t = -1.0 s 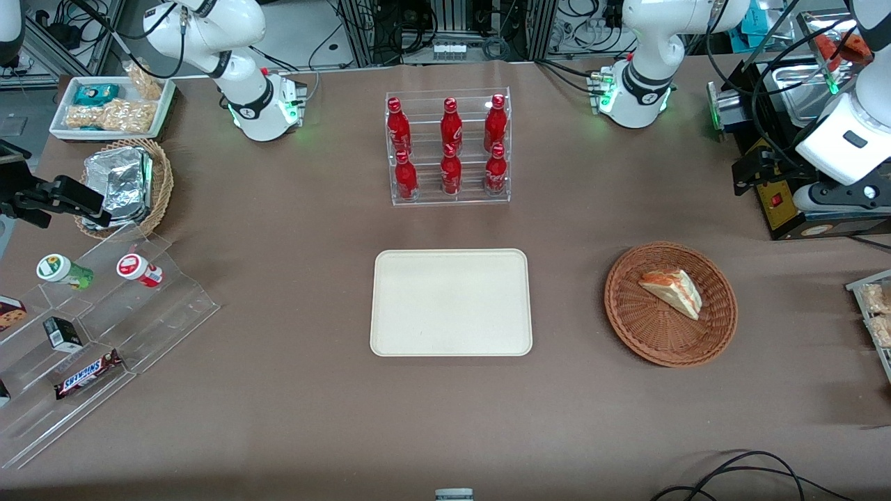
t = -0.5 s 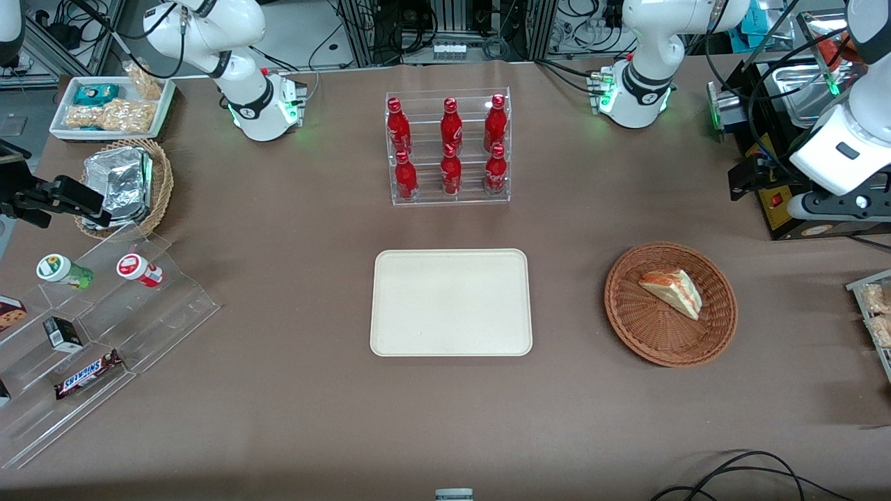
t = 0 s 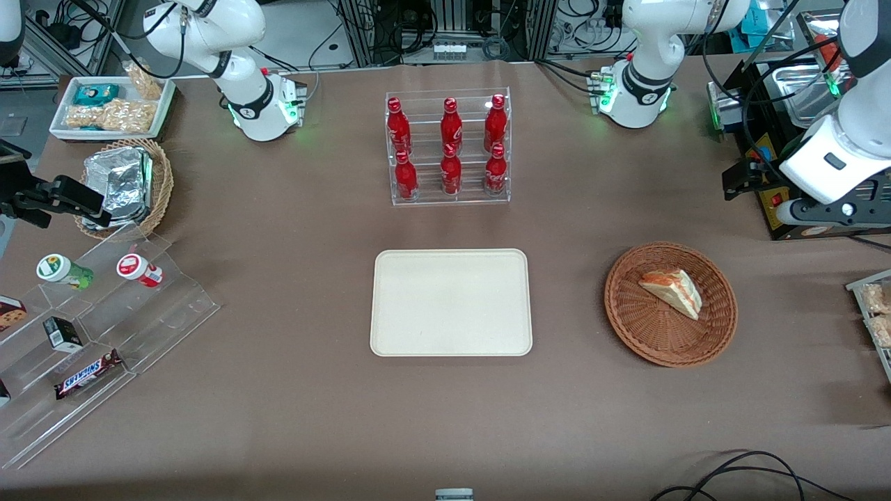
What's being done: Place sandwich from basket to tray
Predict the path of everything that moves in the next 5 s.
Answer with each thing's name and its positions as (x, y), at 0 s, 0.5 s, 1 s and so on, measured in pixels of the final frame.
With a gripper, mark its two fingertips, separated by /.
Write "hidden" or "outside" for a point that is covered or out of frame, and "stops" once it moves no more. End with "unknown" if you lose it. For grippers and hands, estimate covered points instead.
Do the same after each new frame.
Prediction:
triangular sandwich: (672, 291) (672, 291) (672, 291) (672, 291) (672, 291) (683, 284) (632, 289) (557, 297) (490, 303) (455, 304) (450, 303)
gripper: (728, 196)/(787, 197) (695, 230)/(746, 231) (673, 261)/(716, 256) (678, 285)/(701, 256) (668, 300)/(679, 270) (676, 278)/(680, 270) (644, 276)/(649, 270) (541, 286)/(546, 283) (477, 283)/(483, 281) (451, 286)/(457, 286) (435, 292)/(461, 288)

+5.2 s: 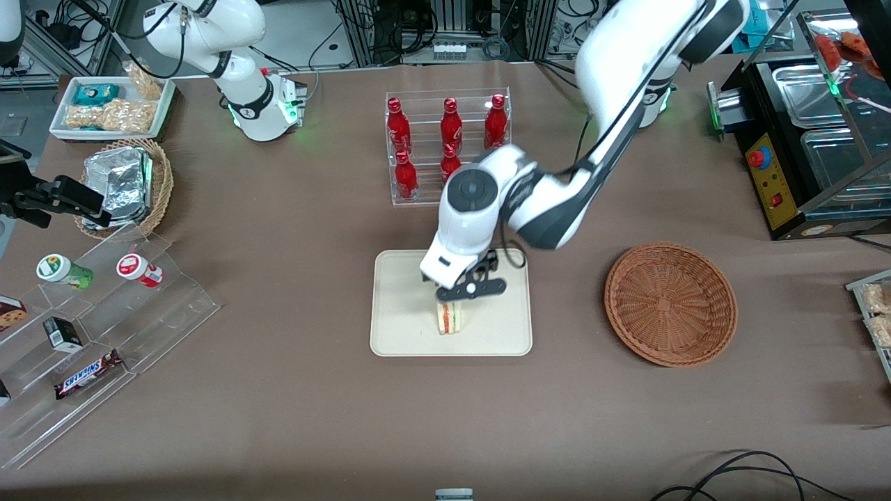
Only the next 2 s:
gripper: (439, 282)/(477, 276) (511, 277)/(554, 261) (595, 278)/(638, 261) (670, 228)/(720, 218) (731, 218)/(787, 214)

